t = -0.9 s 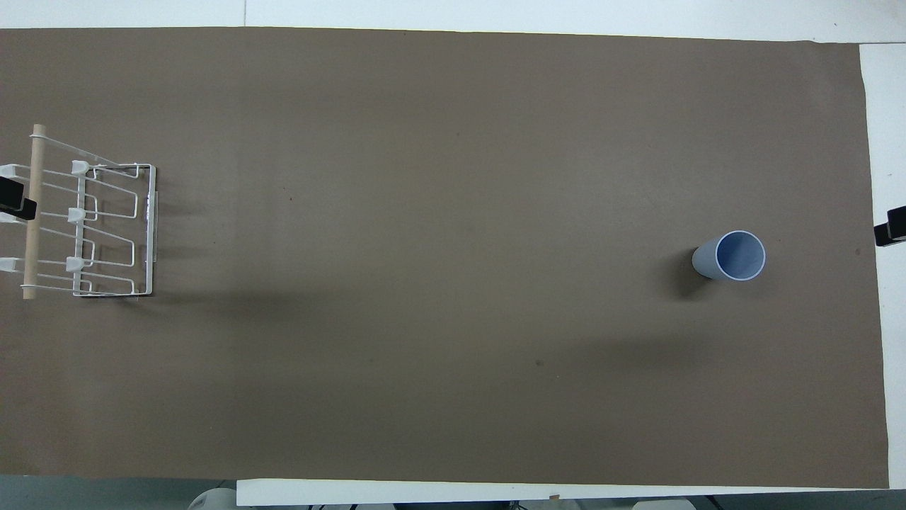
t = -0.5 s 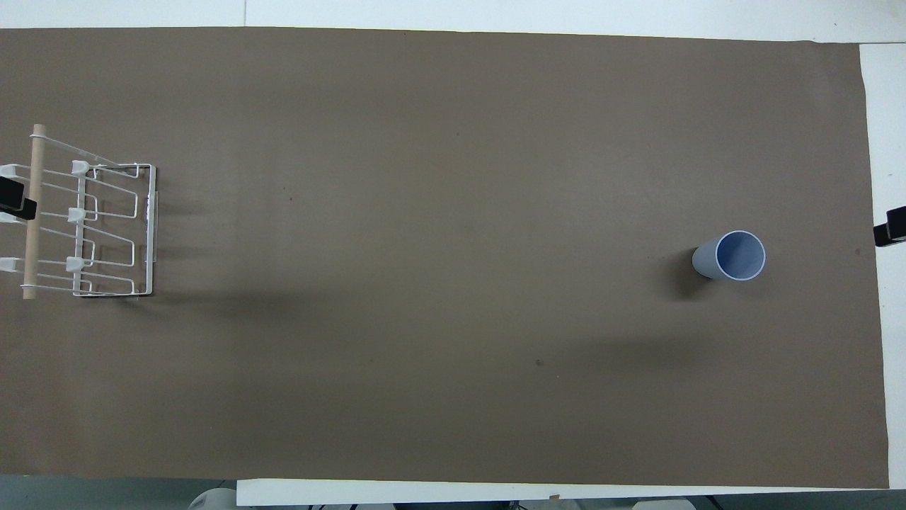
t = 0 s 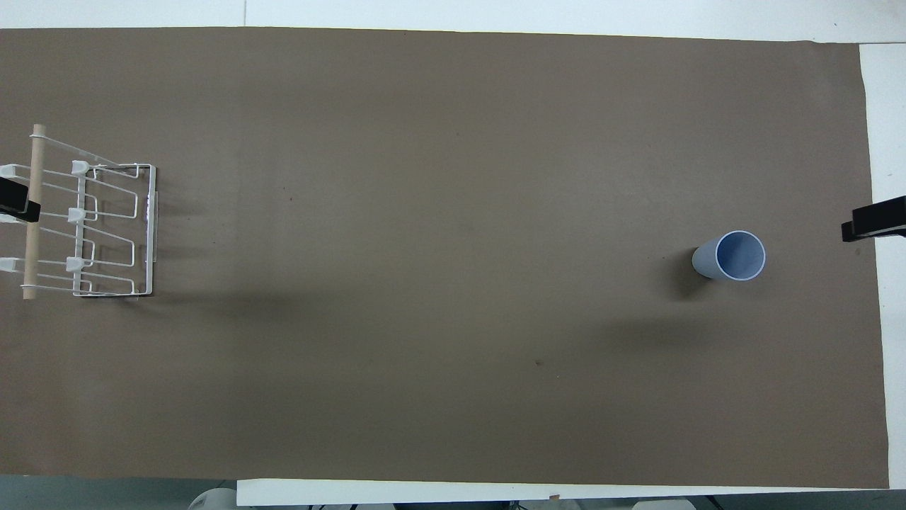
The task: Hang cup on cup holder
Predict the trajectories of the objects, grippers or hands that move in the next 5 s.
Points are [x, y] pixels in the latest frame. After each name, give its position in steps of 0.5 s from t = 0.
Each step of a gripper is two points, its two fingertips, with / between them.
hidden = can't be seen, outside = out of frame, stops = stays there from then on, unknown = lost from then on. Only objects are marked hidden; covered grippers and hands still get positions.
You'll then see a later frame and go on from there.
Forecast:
blue plastic cup: [729, 256] [729, 256] [729, 256] [729, 256] [729, 256] [707, 252] [612, 238] [469, 229] [366, 243] [361, 245] [331, 249]
robot's left gripper: [30, 212]/outside [37, 213]/outside [47, 212]/outside [55, 215]/outside [60, 213]/outside [95, 193]/[32, 239] [202, 170]/[175, 243] [295, 162]/[295, 239] [363, 203]/[360, 275] [371, 219]/[367, 278] [332, 221]/[323, 277]
robot's right gripper: outside/[854, 233] [822, 221]/[762, 224] [795, 240]/[742, 250] [783, 241]/[735, 252] [762, 252]/[742, 258] [749, 255]/[746, 256] [626, 241]/[624, 241] [482, 242]/[480, 241] [383, 257]/[380, 256] [383, 260]/[381, 259] [472, 216]/[440, 195]

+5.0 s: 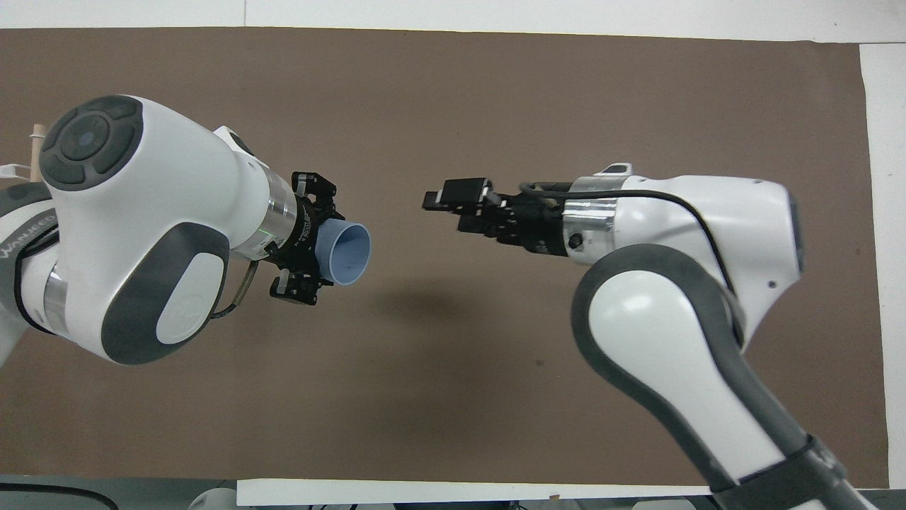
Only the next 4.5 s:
blue plastic cup: [331, 249] [248, 217] [166, 184] [83, 151] [61, 141] hidden [109, 174] stops
robot's left gripper: [332, 221]/[323, 277] [208, 193]/[191, 243] [102, 146]/[87, 198] [29, 122]/[26, 176] [56, 124]/[54, 175] [36, 98]/[42, 162] outside outside outside [23, 216]/outside
robot's right gripper: [472, 216]/[440, 195] [635, 188]/[590, 167] [635, 188]/[590, 167] [666, 189]/[617, 173] [671, 192]/[620, 179] [671, 192]/[620, 179] [694, 211]/[639, 201] [879, 235]/[827, 197] [894, 239]/[814, 225] outside/[823, 221]

